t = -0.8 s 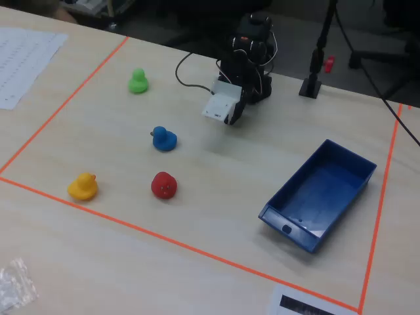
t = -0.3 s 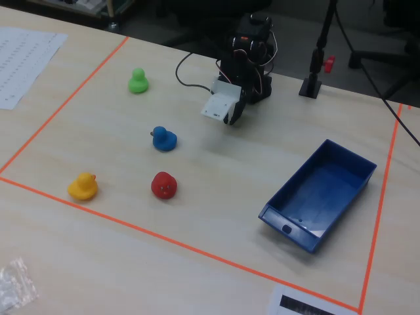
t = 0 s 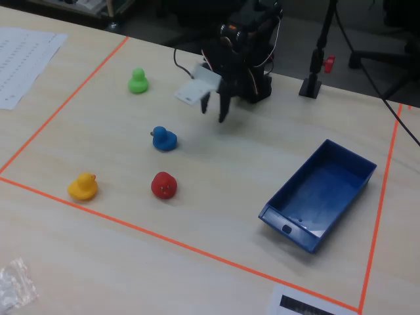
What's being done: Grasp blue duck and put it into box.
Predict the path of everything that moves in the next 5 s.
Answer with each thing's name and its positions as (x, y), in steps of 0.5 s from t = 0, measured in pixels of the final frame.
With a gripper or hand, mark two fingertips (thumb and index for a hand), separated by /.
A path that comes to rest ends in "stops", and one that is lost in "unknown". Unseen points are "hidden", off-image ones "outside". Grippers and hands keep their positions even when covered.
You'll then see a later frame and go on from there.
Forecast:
blue rubber duck: (164, 139) (164, 139) (164, 139) (164, 139) (193, 130) (221, 121) (258, 127) (307, 155) (328, 168) (341, 173) (338, 173)
human hand on the left: outside outside outside outside outside outside outside (9, 17)/(0, 21) (14, 19)/(0, 23) (37, 20)/(18, 29) (85, 48)/(68, 60)
human hand on the right: outside outside outside outside outside outside outside (160, 14)/(172, 28) (143, 28)/(159, 45) (182, 26)/(192, 33) (206, 18)/(212, 26)
gripper: (206, 117)/(218, 123) (137, 92)/(147, 107) (146, 121)/(158, 136) (148, 133)/(159, 148) (152, 140)/(156, 144) (162, 133)/(163, 135) (271, 135)/(274, 137) (318, 158)/(322, 160) (316, 156)/(339, 164) (236, 125)/(236, 125) (227, 128)/(227, 128)

